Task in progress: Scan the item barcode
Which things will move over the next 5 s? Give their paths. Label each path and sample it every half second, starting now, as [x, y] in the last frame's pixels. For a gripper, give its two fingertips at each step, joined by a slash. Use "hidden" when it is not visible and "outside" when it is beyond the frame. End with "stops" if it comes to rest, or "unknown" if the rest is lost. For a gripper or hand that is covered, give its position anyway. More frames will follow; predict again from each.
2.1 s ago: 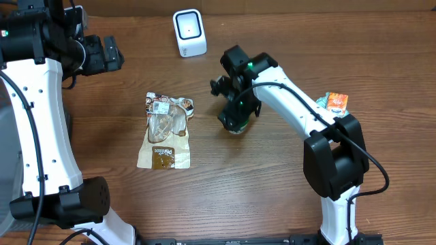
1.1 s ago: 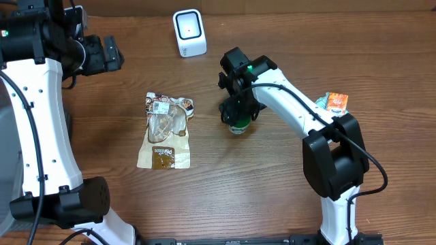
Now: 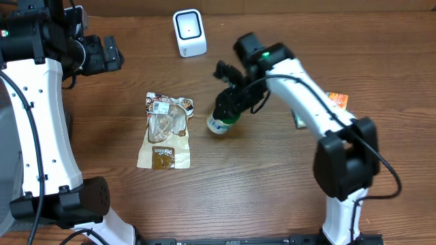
white jar with green lid: [223, 120] [233, 86] [235, 80] [225, 72] [214, 40] [206, 4] [195, 11] [191, 17] [216, 68] [242, 120] [274, 128]
robot's right gripper: [218, 114]/[230, 107] [242, 78]/[247, 72] [244, 79]/[249, 70] [217, 84]/[230, 71] [210, 44]/[225, 30] [200, 18]/[211, 2] [192, 28]/[197, 11] [190, 31]/[195, 14] [202, 46]/[215, 30] [235, 119]/[250, 109] [268, 125]/[285, 120]

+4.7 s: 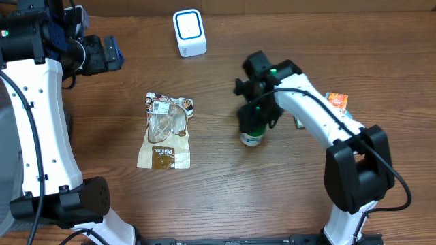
white jar with green lid: [253, 132] [289, 126] [307, 125] stops
beige and brown pouch: [166, 131] [166, 131] [166, 131] [166, 131] [166, 131] [165, 131] [165, 131] [176, 133] [202, 136] [214, 133] [214, 132]
robot's left gripper: [78, 70]/[118, 61] [78, 70]/[118, 61] [78, 70]/[118, 61] [78, 70]/[118, 61] [78, 70]/[118, 61] [78, 70]/[118, 61] [78, 70]/[118, 61] [78, 70]/[118, 61] [78, 70]/[118, 61] [82, 66]/[120, 54] [139, 78]/[139, 78]
robot's right gripper: [246, 129]/[261, 121] [283, 122]/[300, 119] [294, 125]/[325, 126] [273, 75]/[297, 82] [219, 95]/[242, 98] [183, 122]/[204, 122] [180, 120]/[192, 121] [190, 123]/[190, 123] [229, 121]/[229, 121] stops

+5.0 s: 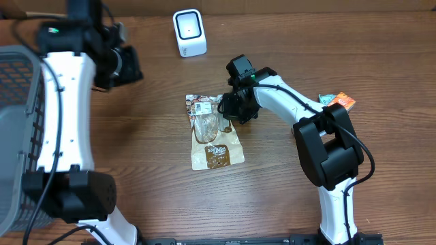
beige and brown pouch: [214, 132] [215, 132] [217, 133] [218, 132] [218, 131] [216, 132] [215, 130] [223, 110] [233, 93] [236, 70] [234, 38]
robot's left gripper: [139, 78]/[139, 78] [192, 111]/[192, 111] [199, 125]/[199, 125] [204, 129]/[204, 129] [204, 129]/[204, 129] [201, 128]/[201, 128] [147, 86]/[147, 86] [120, 95]/[131, 91] [96, 103]/[124, 91] [87, 106]/[121, 90] [87, 106]/[121, 90]
robot's right gripper: [229, 118]/[229, 118] [228, 117]/[229, 117] [223, 117]/[231, 118] [234, 116]/[247, 118] [223, 128]/[232, 130] [221, 132]/[221, 132] [220, 131]/[220, 131] [227, 106]/[227, 106] [241, 98]/[241, 98] [246, 76]/[246, 76] [225, 16]/[225, 16]

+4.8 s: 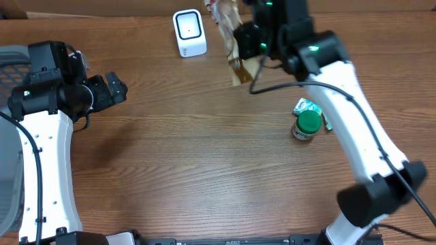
beige and brown pouch: [234, 38] hidden hidden [201, 30] [204, 31] [210, 46] [219, 71] [243, 145] [248, 165] [248, 165] [253, 162]
robot's right gripper: [237, 34]/[237, 34] [218, 7]/[218, 7] [210, 14]/[210, 14] [199, 15]/[199, 15] [201, 14]/[201, 14] [202, 17]/[202, 17] [216, 46]/[217, 46] [292, 91]/[292, 91] [258, 99]/[260, 99] [227, 166]/[232, 164] [230, 180]/[235, 176]

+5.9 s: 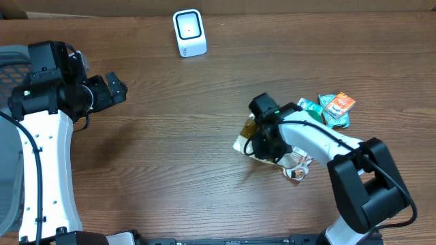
robot's left gripper: [87, 106]/[121, 90] [87, 106]/[121, 90] [87, 106]/[121, 90] [87, 106]/[121, 90] [87, 106]/[121, 90] [87, 106]/[121, 90] [87, 106]/[120, 90] [87, 106]/[120, 90] [87, 106]/[121, 90] [87, 106]/[121, 90] [95, 101]/[132, 90]
robot's right gripper: [265, 155]/[269, 155] [267, 138]/[275, 137] [270, 103]/[309, 98] [324, 131]/[371, 121] [324, 88]/[371, 89] [309, 114]/[348, 109] [301, 135]/[336, 128] [297, 142]/[330, 135] stops

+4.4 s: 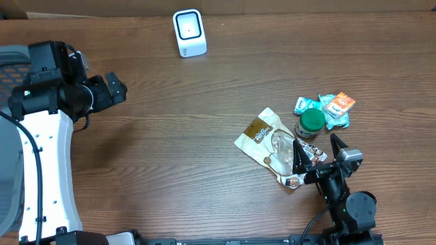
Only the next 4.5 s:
robot's left gripper: [87, 106]/[120, 90] [92, 104]/[126, 90] [102, 86]/[145, 86] [118, 124]/[158, 133] [123, 135]/[161, 145] [126, 139]/[163, 148] stops

